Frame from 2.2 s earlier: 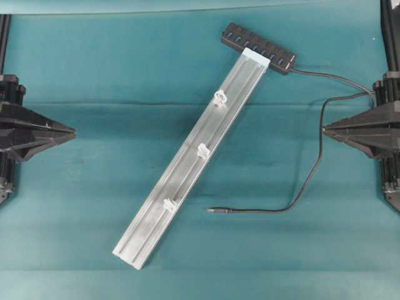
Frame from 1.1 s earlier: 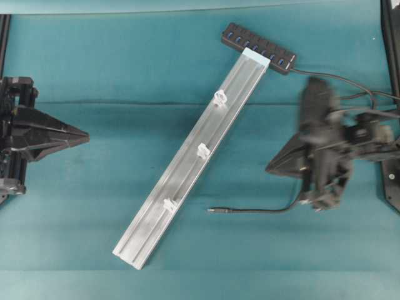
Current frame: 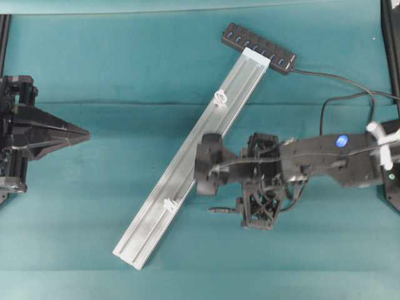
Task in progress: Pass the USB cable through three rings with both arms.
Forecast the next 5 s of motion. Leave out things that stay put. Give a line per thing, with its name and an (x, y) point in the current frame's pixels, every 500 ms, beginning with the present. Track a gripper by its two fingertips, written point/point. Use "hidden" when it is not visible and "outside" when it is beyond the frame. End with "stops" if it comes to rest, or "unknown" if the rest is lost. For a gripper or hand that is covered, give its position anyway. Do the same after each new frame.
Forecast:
black USB cable: (321, 135) (321, 135) (321, 135) (321, 135) (321, 135) (323, 134) (327, 127) (333, 105) (339, 83) (344, 68) (344, 67)
robot's right gripper: (241, 211)/(244, 175) (231, 215)/(232, 181) (234, 226)/(234, 194) (237, 227)/(237, 197) (240, 222)/(240, 211) (241, 220)/(241, 214) (237, 193)/(237, 187) (258, 143)/(258, 136) (263, 78)/(263, 72) (272, 54)/(270, 48) (272, 43)/(269, 38)

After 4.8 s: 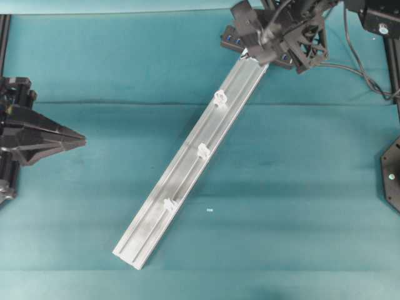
black USB cable: (344, 67) (344, 67) (340, 67) (336, 68) (332, 69) (329, 70) stops
robot's left gripper: (78, 138)/(78, 138) (76, 132)/(76, 132) (84, 136)/(84, 136) (84, 135)/(84, 135) (90, 137)/(90, 137) (116, 115)/(116, 115) (152, 93)/(159, 116) (181, 84)/(197, 114) (200, 87)/(216, 115) (204, 89)/(221, 117) (210, 92)/(222, 113)
robot's right gripper: (271, 47)/(268, 42) (268, 52)/(265, 48) (252, 68)/(249, 64) (242, 79)/(239, 75) (234, 88)/(230, 84) (230, 94)/(227, 90) (228, 97)/(224, 93) stops

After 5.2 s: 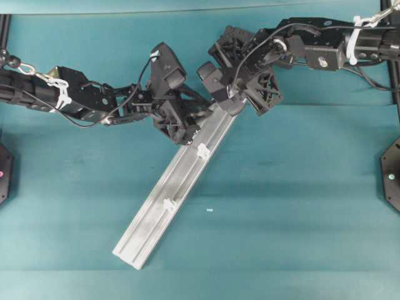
black USB cable: (327, 70) (327, 70) (327, 70) (323, 71) (321, 72) (317, 74) stops
robot's left gripper: (209, 100)/(216, 111) (211, 103)/(213, 106) (211, 104)/(213, 107) (204, 117)/(206, 120) (204, 117)/(206, 120) (199, 121)/(201, 124) (200, 123)/(201, 127) (200, 123)/(201, 127) (197, 118)/(205, 134) (163, 114)/(176, 144) (135, 109)/(147, 141)
robot's right gripper: (226, 96)/(222, 92) (225, 95)/(222, 91) (228, 101)/(217, 83) (229, 107)/(216, 72) (214, 121)/(200, 87) (215, 124)/(202, 93) (214, 121)/(204, 97) (209, 110)/(207, 105) (211, 111)/(208, 107) (218, 115)/(214, 111) (229, 123)/(225, 119)

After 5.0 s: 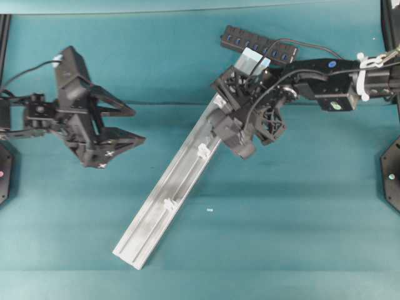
black USB cable: (316, 77) (315, 81) (313, 83) (309, 89) (307, 93) stops
robot's left gripper: (134, 109)/(146, 141) (127, 110)/(138, 142) (127, 110)/(138, 142) (127, 110)/(138, 142) (131, 118)/(141, 150) (163, 133)/(175, 161) (182, 144)/(197, 167) (188, 145)/(204, 167) (197, 148)/(201, 154) stops
robot's right gripper: (229, 124)/(225, 120) (227, 131)/(223, 127) (219, 134)/(215, 131) (212, 143)/(208, 139) (208, 147)/(204, 143) (208, 143)/(204, 139) (208, 142)/(204, 138) (207, 142)/(204, 137) (208, 141)/(204, 137) (208, 142)/(205, 137) (217, 153)/(198, 126)

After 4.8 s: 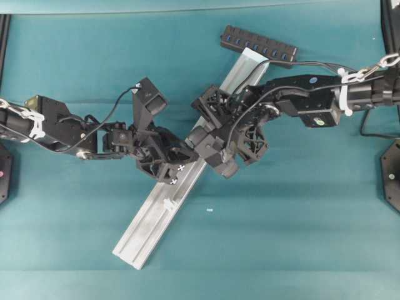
black USB cable: (307, 92) (305, 94) (303, 97) (301, 100) (299, 104) (299, 104) (299, 104) (298, 106) (296, 110) (294, 113) (292, 116)
robot's left gripper: (198, 149)/(200, 152) (192, 155)/(194, 158) (185, 163)/(187, 166) (178, 172)/(180, 175) (177, 173)/(179, 176) (177, 173)/(179, 176) (168, 163)/(183, 184) (132, 173)/(141, 199) (104, 167)/(109, 193) stops
robot's right gripper: (211, 145)/(203, 135) (218, 154)/(199, 122) (216, 153)/(197, 120) (204, 167)/(183, 135) (198, 173)/(180, 147) (194, 165)/(191, 161) (193, 163)/(190, 159) (198, 165)/(194, 162) (194, 176)/(190, 173) (187, 181)/(183, 179) (180, 190)/(177, 187)

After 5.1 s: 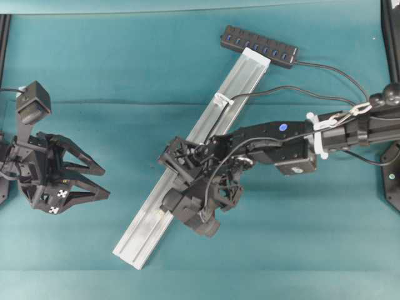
black USB cable: (291, 117) (289, 119) (287, 120) (287, 119) (287, 119) (287, 119) (287, 119) (287, 119) (280, 123) (268, 131) (259, 137)
robot's left gripper: (104, 167)/(109, 194) (106, 170)/(111, 197) (141, 194)/(147, 221) (155, 202)/(167, 227) (160, 209)/(166, 221) (163, 213)/(164, 216) (163, 212)/(164, 216) (163, 212)/(164, 215) (151, 212)/(153, 214) (140, 225)/(141, 228) (120, 219)/(120, 222)
robot's right gripper: (178, 193)/(174, 190) (172, 205)/(169, 202) (169, 203)/(166, 200) (169, 201)/(166, 198) (169, 201)/(166, 197) (171, 201)/(167, 198) (174, 202)/(168, 197) (190, 206)/(163, 178) (196, 204)/(170, 175) (196, 185)/(173, 153) (200, 177)/(189, 139)

